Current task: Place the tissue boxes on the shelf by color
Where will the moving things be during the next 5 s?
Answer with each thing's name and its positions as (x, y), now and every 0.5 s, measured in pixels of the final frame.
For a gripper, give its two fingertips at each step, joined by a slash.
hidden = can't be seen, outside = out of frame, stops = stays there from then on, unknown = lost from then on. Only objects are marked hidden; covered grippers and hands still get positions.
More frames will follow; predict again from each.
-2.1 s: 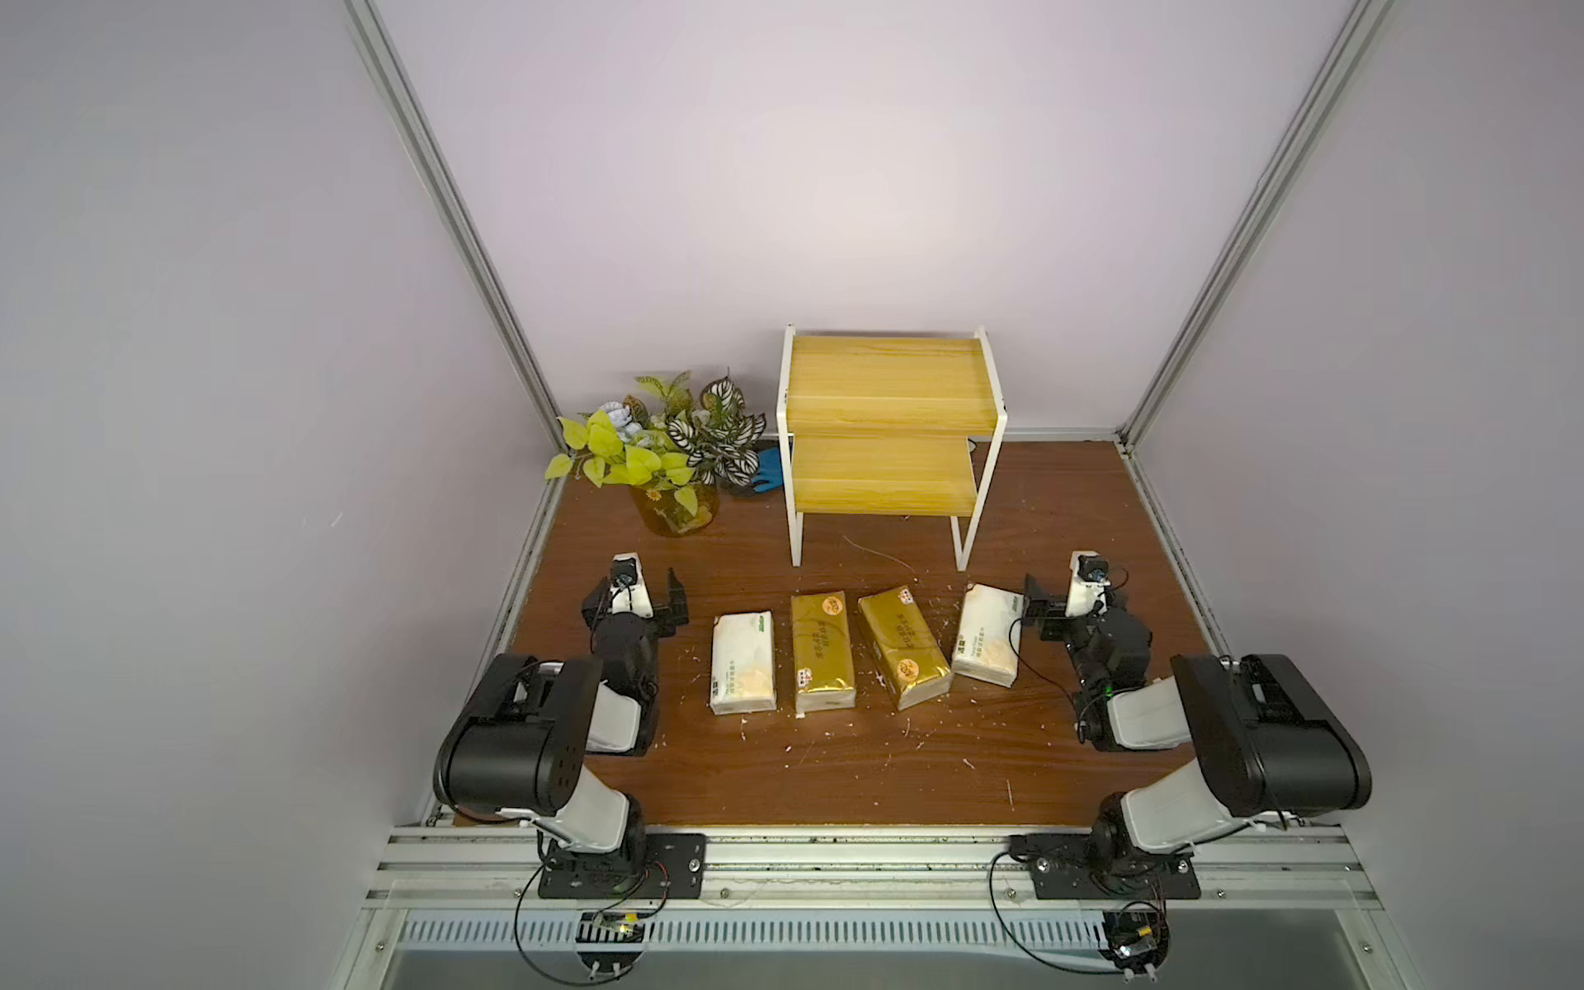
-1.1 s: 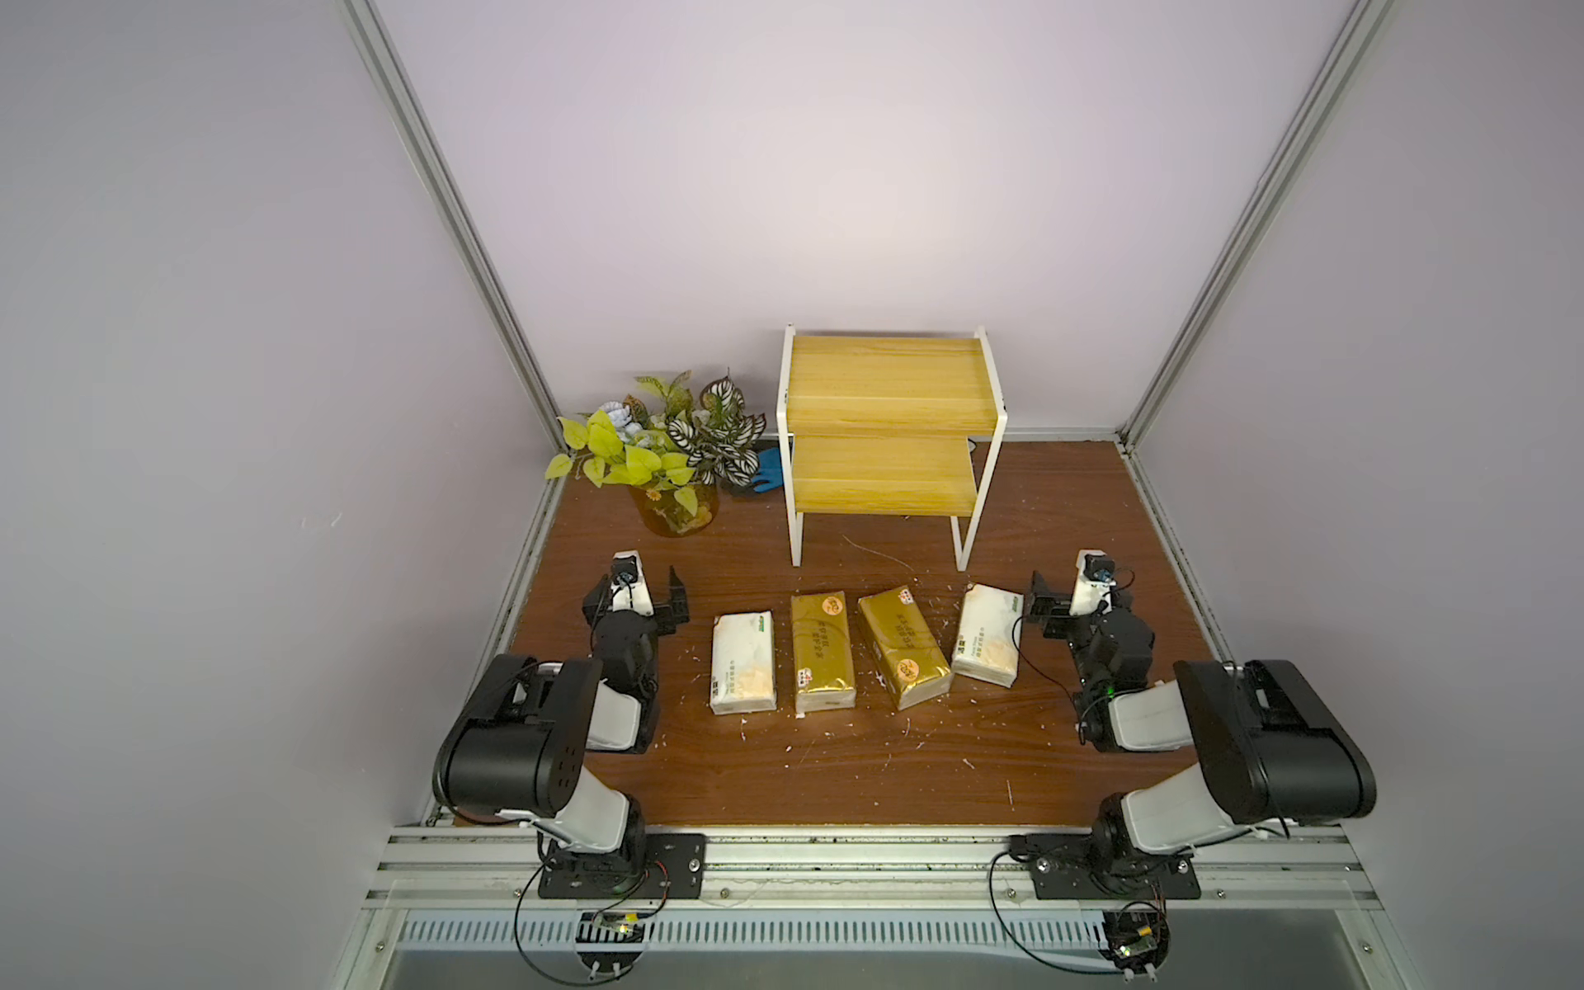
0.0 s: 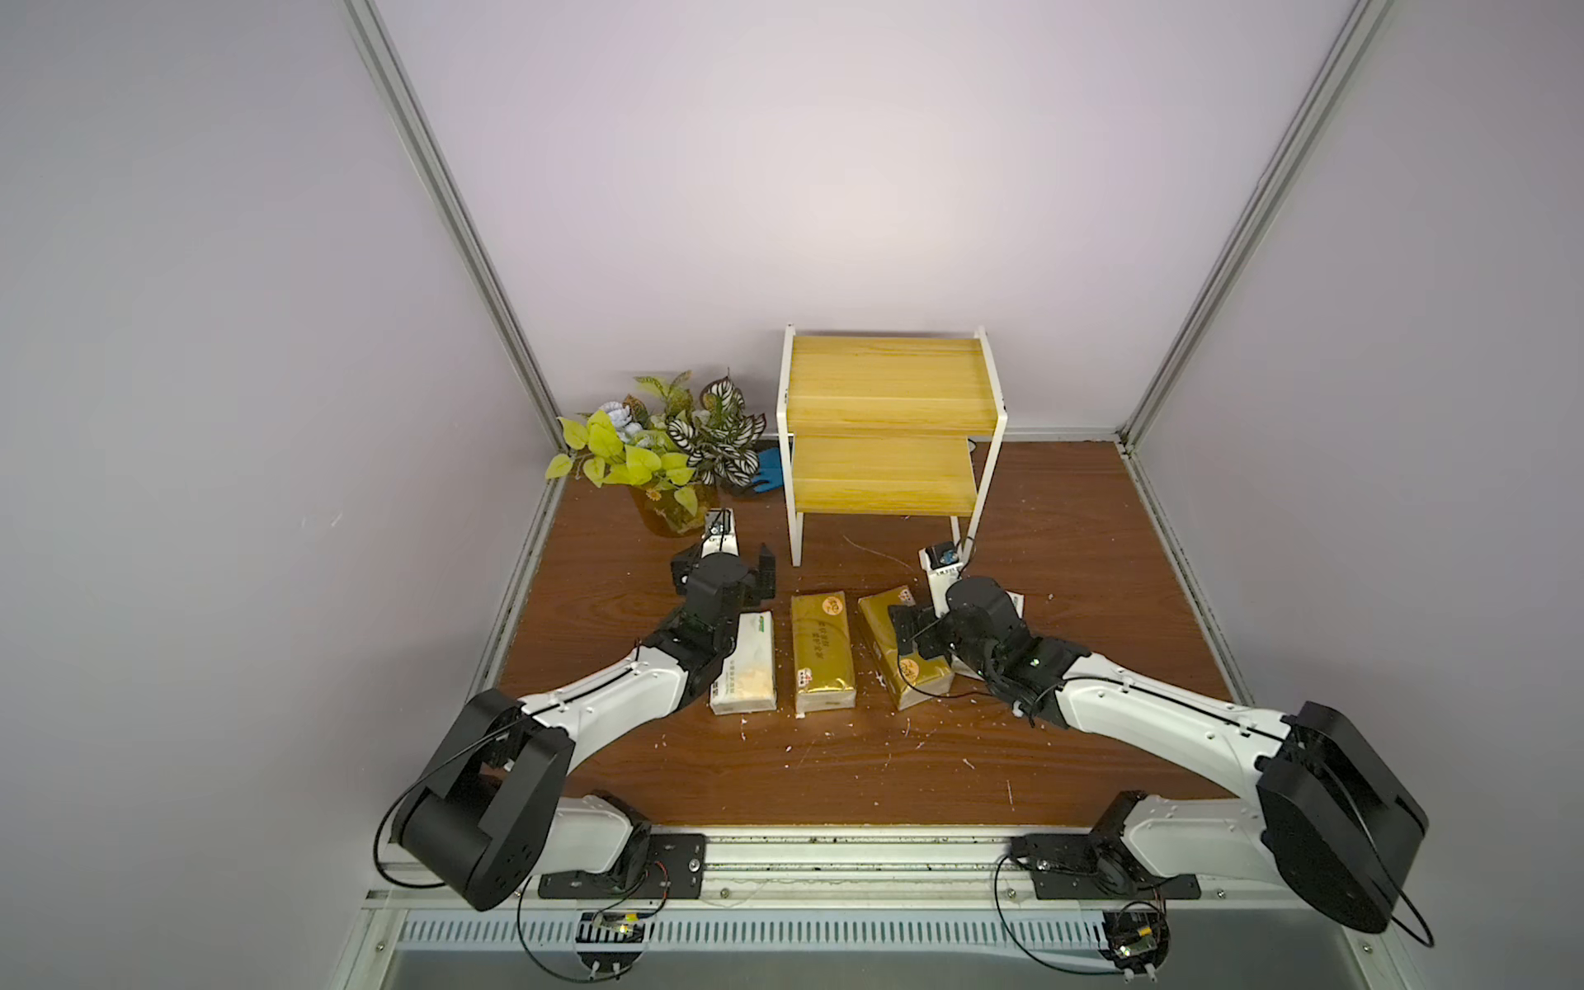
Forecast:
gold tissue pack: (906, 646) (906, 646) (905, 646) (902, 649) (898, 650) (900, 623) (905, 557) (938, 497) (936, 478) (935, 466) (933, 462)
robot's left gripper: (702, 548)/(762, 546) (705, 557)/(764, 554) (708, 560)/(767, 557) (711, 564)/(769, 561) (712, 566)/(769, 562) (716, 567)/(773, 564) (717, 572)/(774, 566) (717, 576)/(773, 570) (718, 572)/(775, 566) (723, 571)/(780, 565) (730, 566)/(786, 561)
robot's right gripper: (892, 608)/(946, 592) (877, 625)/(927, 602) (880, 653)/(929, 629) (879, 671)/(928, 645) (884, 681)/(928, 659) (902, 667)/(929, 655) (890, 579)/(921, 568) (922, 526)/(953, 521) (922, 505)/(953, 501) (917, 484)/(965, 481) (912, 474)/(969, 471)

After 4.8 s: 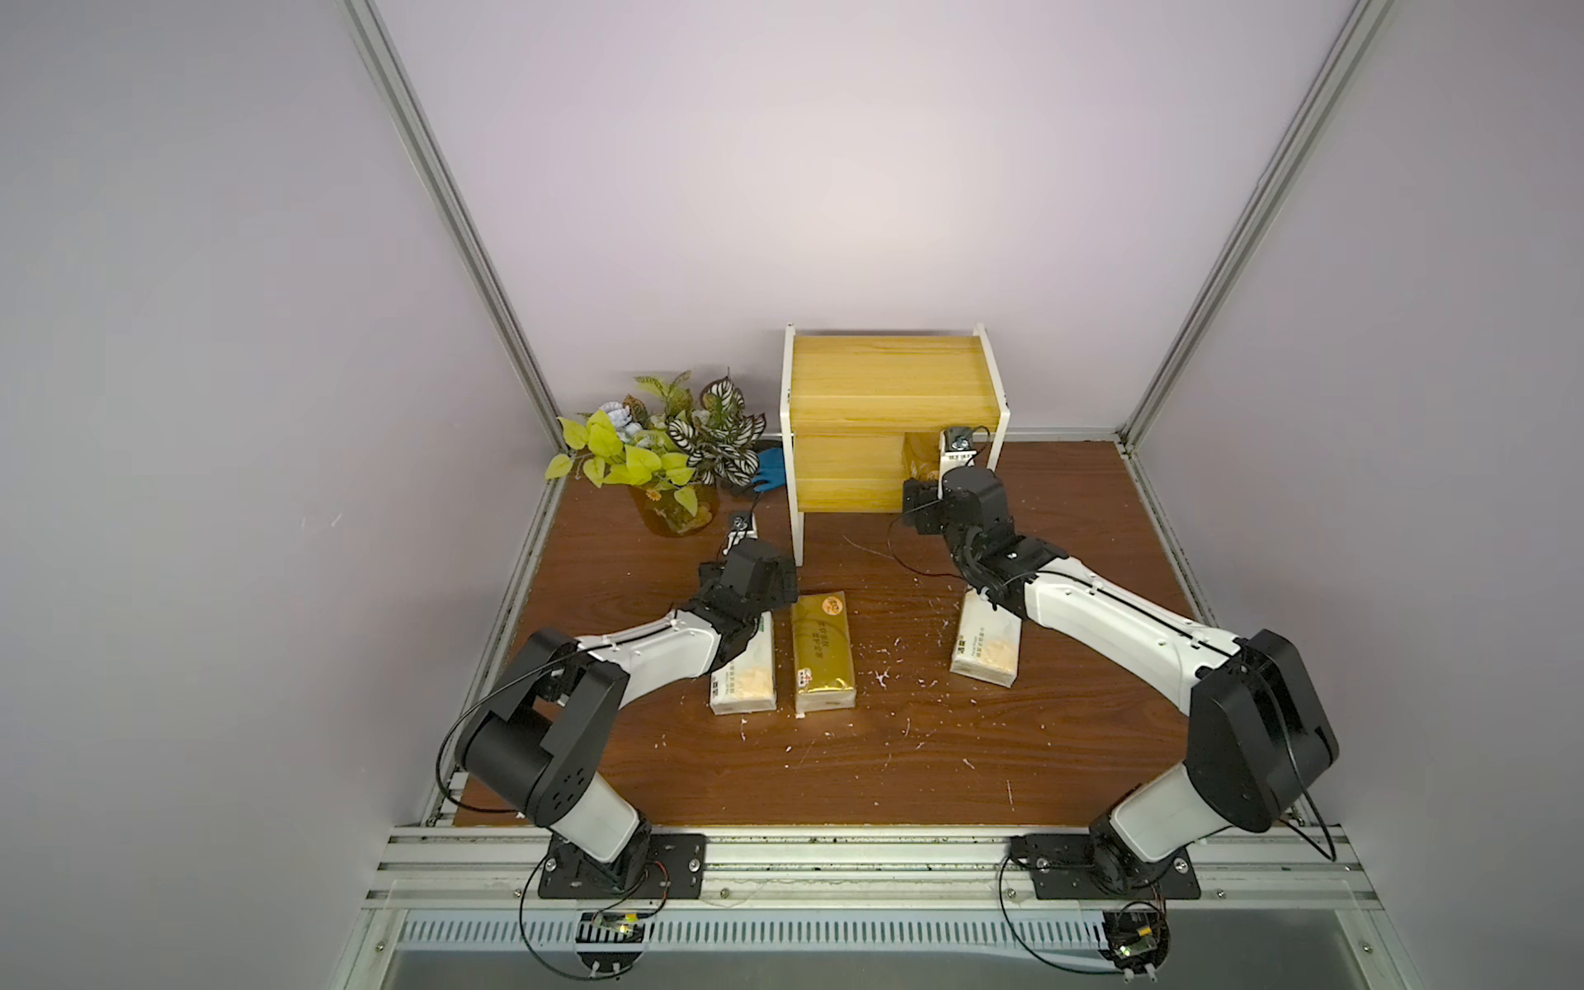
robot's left gripper: (728, 566)/(784, 561) (731, 567)/(787, 563) (733, 569)/(789, 565) (735, 570)/(790, 566) (733, 571)/(789, 567) (744, 578)/(801, 578) (749, 588)/(806, 589) (752, 582)/(809, 582) (824, 543)/(824, 543) (875, 500)/(875, 500) (893, 476)/(893, 476)
robot's right gripper: (913, 480)/(970, 476) (921, 484)/(978, 482) (936, 499)/(988, 499) (942, 498)/(965, 498) (929, 478)/(953, 478) (915, 481)/(949, 481) (908, 485)/(908, 485) (914, 490)/(914, 490) (998, 482)/(998, 482) (1022, 502)/(1022, 502) (1029, 517)/(1029, 517)

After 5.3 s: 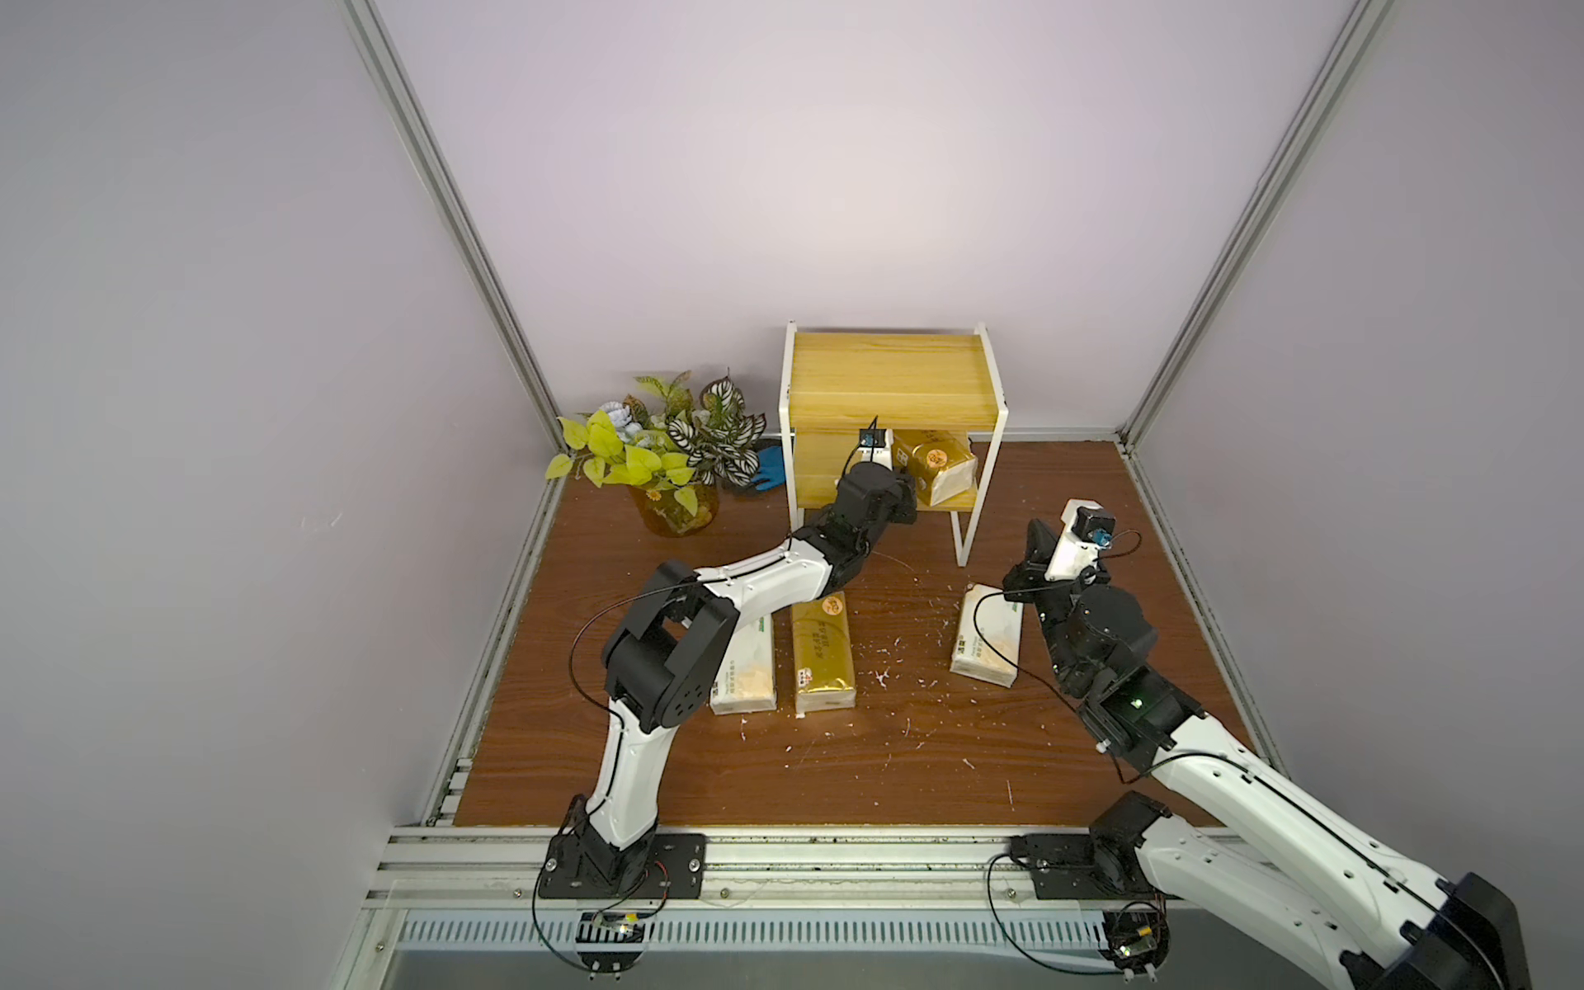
robot's left gripper: (904, 470)/(904, 470) (904, 462)/(904, 462) (892, 469)/(892, 469) (883, 465)/(883, 465) (889, 465)/(889, 465) (889, 465)/(889, 465) (890, 465)/(890, 465) (870, 477)/(883, 479) (863, 481)/(863, 481) (833, 546)/(833, 546) (816, 556)/(825, 556)
robot's right gripper: (1033, 521)/(1033, 521) (1041, 536)/(1041, 536) (1068, 484)/(1068, 484) (1064, 421)/(1064, 421) (1015, 426)/(1015, 426) (976, 450)/(976, 450) (962, 478)/(962, 478) (990, 469)/(990, 469) (987, 525)/(987, 525) (965, 546)/(965, 546) (959, 521)/(959, 521)

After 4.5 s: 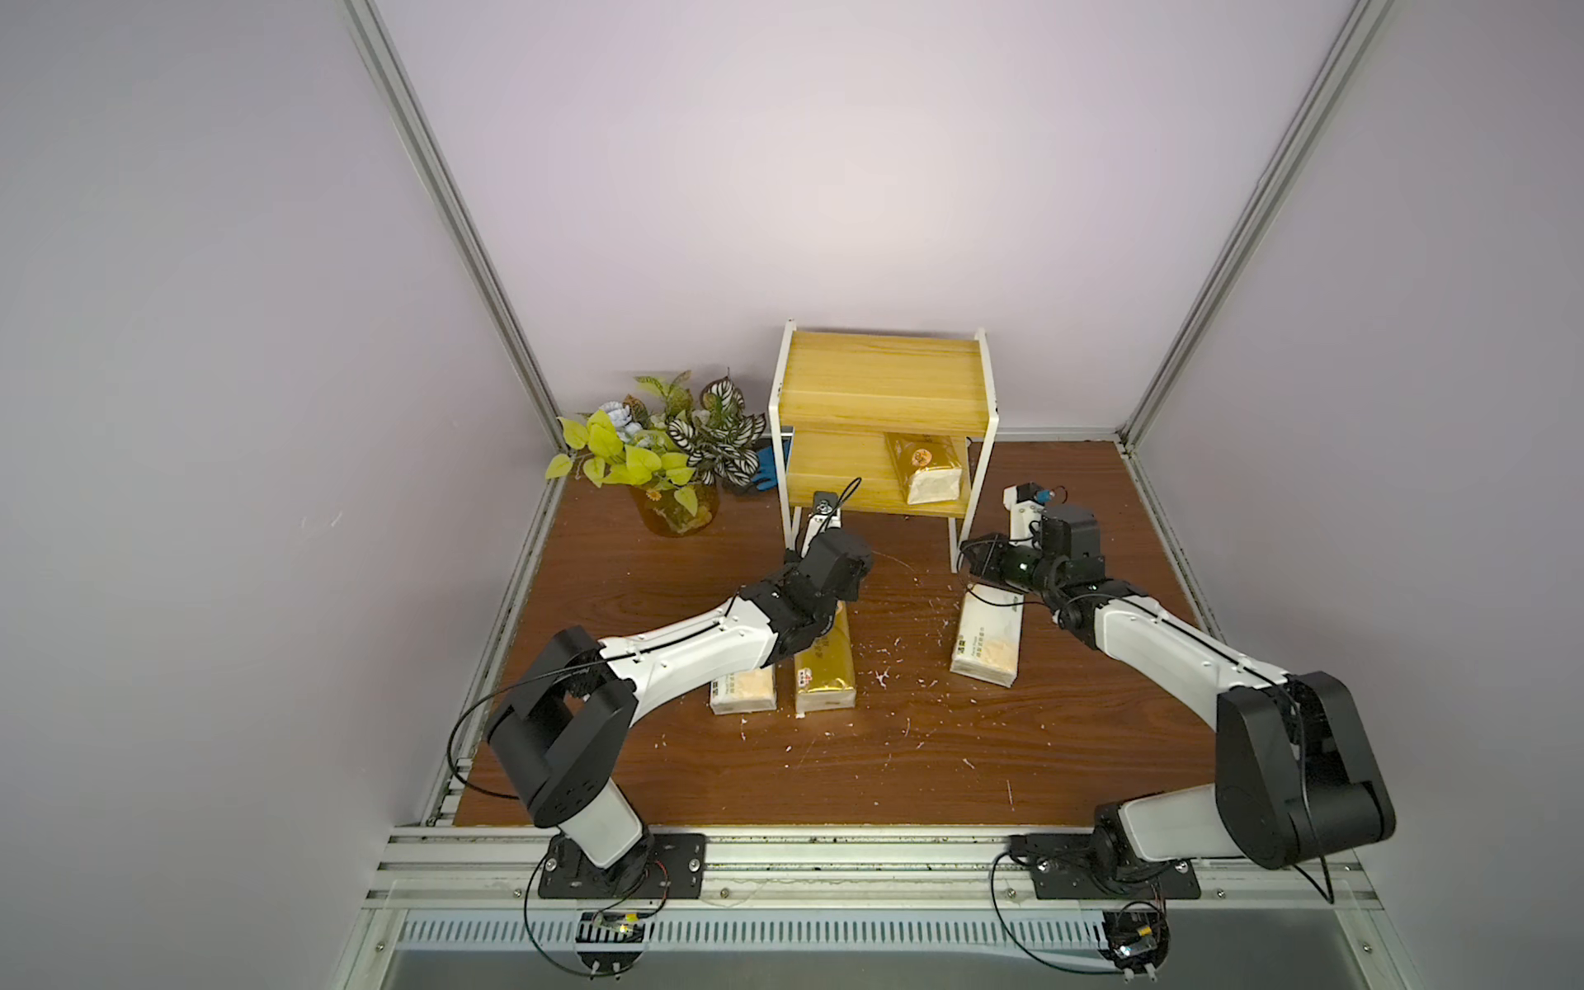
gold tissue pack: (824, 651) (824, 651) (824, 651) (824, 651) (826, 651) (827, 653) (826, 652) (824, 651) (830, 615) (851, 540) (856, 483)
robot's left gripper: (832, 547)/(832, 547) (815, 557)/(826, 557) (794, 580)/(834, 582) (791, 620)/(847, 623) (794, 640)/(855, 641) (798, 668)/(860, 670) (792, 682)/(854, 682) (799, 690)/(839, 691) (808, 661)/(845, 663) (841, 577)/(880, 579) (833, 529)/(869, 532)

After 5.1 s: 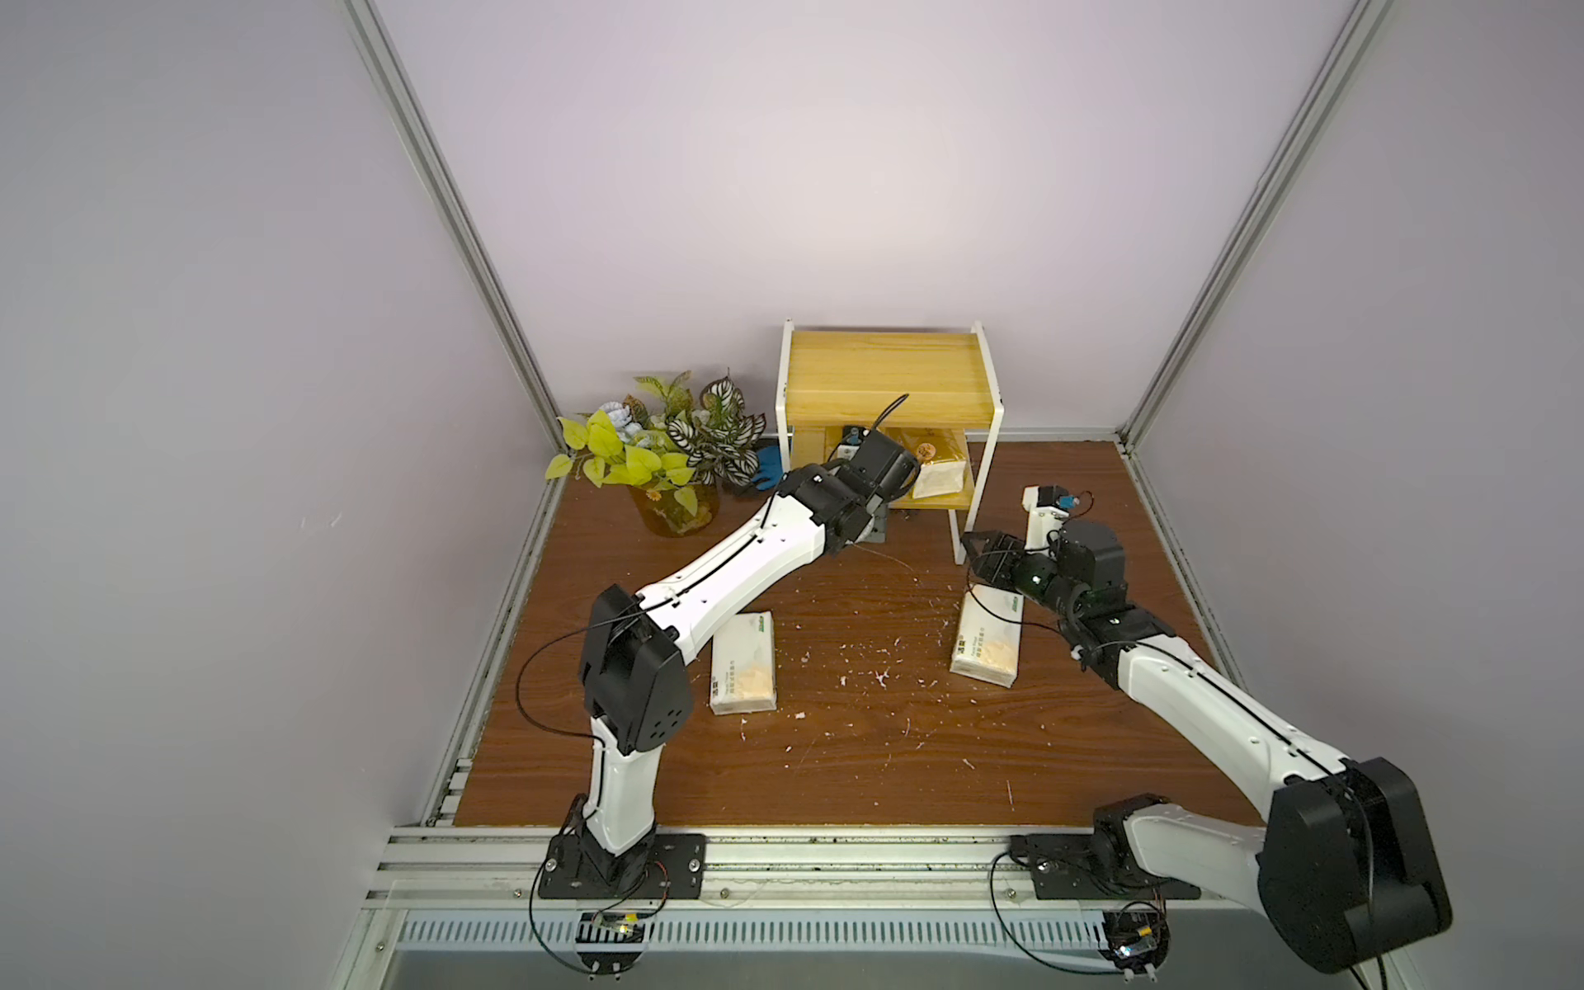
robot's left gripper: (832, 515)/(868, 517) (835, 502)/(882, 505) (831, 490)/(885, 493) (833, 477)/(892, 479) (836, 495)/(894, 501) (829, 490)/(888, 497) (817, 489)/(880, 493) (811, 498)/(875, 503) (833, 485)/(895, 492) (836, 464)/(896, 471) (829, 476)/(890, 486)

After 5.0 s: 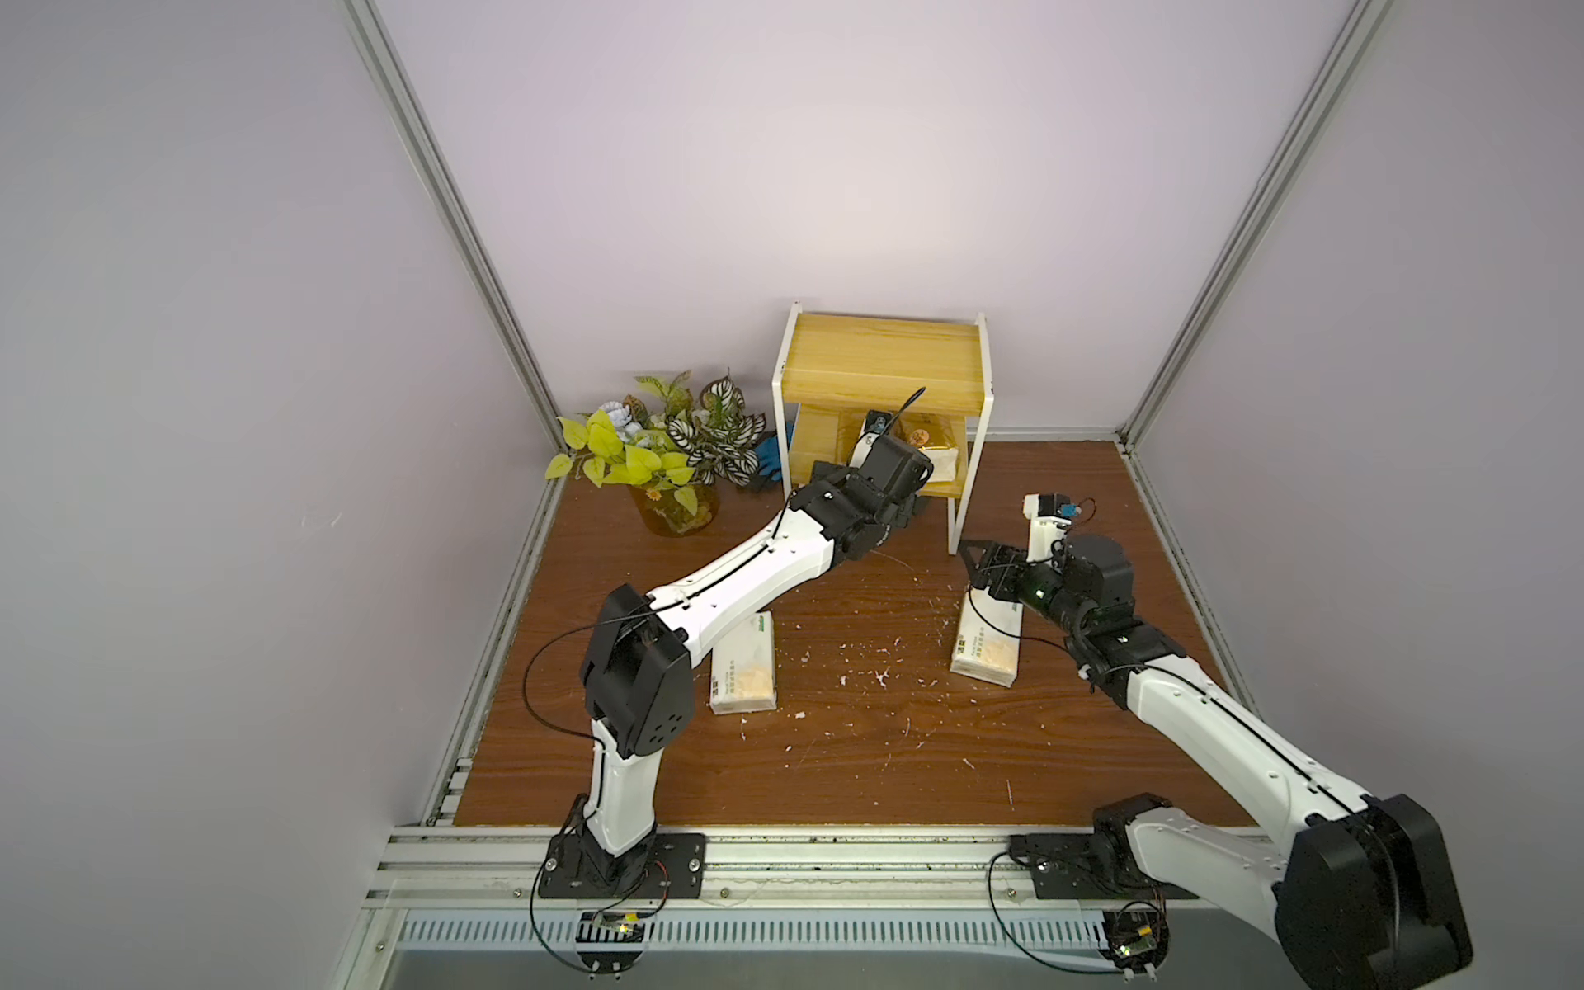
robot's left gripper: (829, 476)/(890, 486) (824, 492)/(886, 501) (823, 510)/(886, 517) (865, 513)/(868, 513) (862, 489)/(865, 489) (848, 478)/(889, 484) (802, 488)/(839, 489) (790, 490)/(790, 490) (772, 504)/(772, 504) (756, 526)/(791, 524) (766, 541)/(817, 542)
robot's right gripper: (960, 544)/(991, 549) (960, 544)/(991, 549) (961, 545)/(990, 550) (962, 545)/(989, 550) (964, 543)/(991, 548) (967, 542)/(995, 547) (975, 552)/(997, 558) (953, 520)/(954, 520) (941, 499)/(942, 500) (953, 504)/(956, 506) (961, 543)/(1009, 570)

